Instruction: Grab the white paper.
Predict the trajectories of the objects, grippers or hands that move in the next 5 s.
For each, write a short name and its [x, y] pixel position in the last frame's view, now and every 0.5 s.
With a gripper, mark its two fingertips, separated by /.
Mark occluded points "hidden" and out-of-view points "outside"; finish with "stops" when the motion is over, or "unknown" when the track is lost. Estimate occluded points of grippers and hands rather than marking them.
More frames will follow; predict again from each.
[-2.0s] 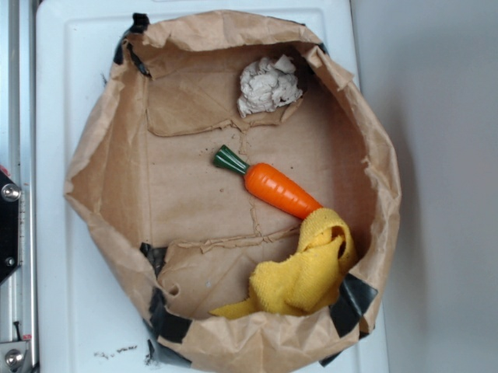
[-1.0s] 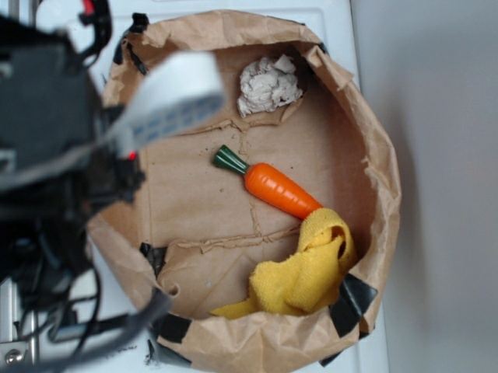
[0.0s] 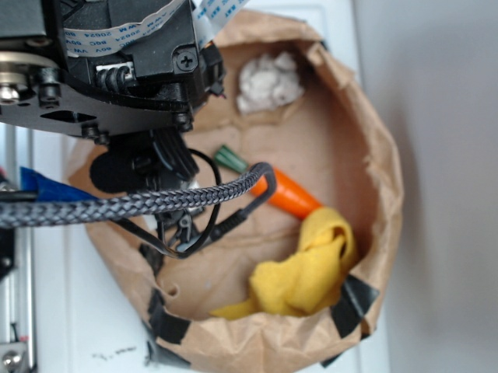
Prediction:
robot's right gripper: [159, 59]/[215, 155] [247, 62]/[308, 141] [271, 73]/[327, 136] [219, 56]/[270, 113] [229, 50]/[278, 106] [248, 54]/[299, 103] [299, 45]/[353, 88] [316, 41]/[369, 85] [309, 44]/[358, 92] [288, 38]/[337, 93] [247, 38]/[292, 94]

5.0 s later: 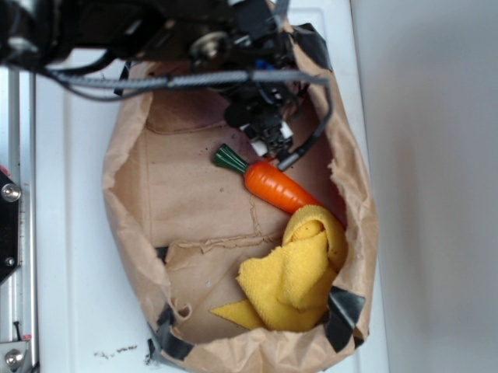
crumpled white paper: hidden hidden hidden hidden hidden [273, 79] [275, 78] [269, 78] [262, 78] [270, 86] [282, 95]
yellow cloth: [289, 277] [288, 272] [286, 267] [285, 266] [286, 269] [283, 265] [282, 264] stops
brown paper bag: [240, 190] [243, 189] [246, 188] [244, 188] [240, 190] [239, 190] [240, 190] [245, 189] [246, 188] [250, 187] [246, 188]
robot's right gripper: [247, 38]/[292, 94] [248, 24]/[298, 73] [277, 31]/[328, 75] [275, 32]/[319, 69] [259, 40]/[293, 70] [244, 36]/[261, 52] [235, 24]/[255, 45] [230, 26]/[275, 72] [273, 42]/[326, 90] [298, 52]/[347, 97] [314, 60]/[352, 93]

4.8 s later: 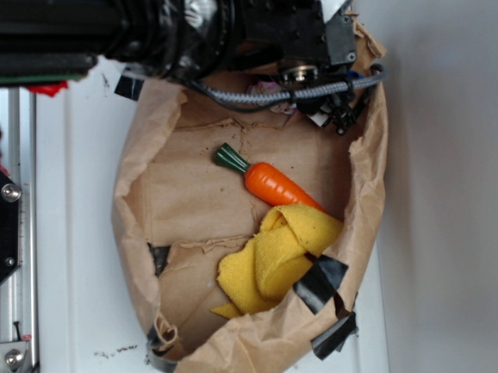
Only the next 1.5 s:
crumpled white paper: [277, 89] [288, 106] [267, 120] [198, 129]
brown paper bag: [248, 186] [242, 189] [239, 192] [238, 193]
robot's right gripper: [311, 58]/[352, 95] [312, 65]/[347, 96] [279, 55]/[304, 82] [225, 86]/[244, 119]

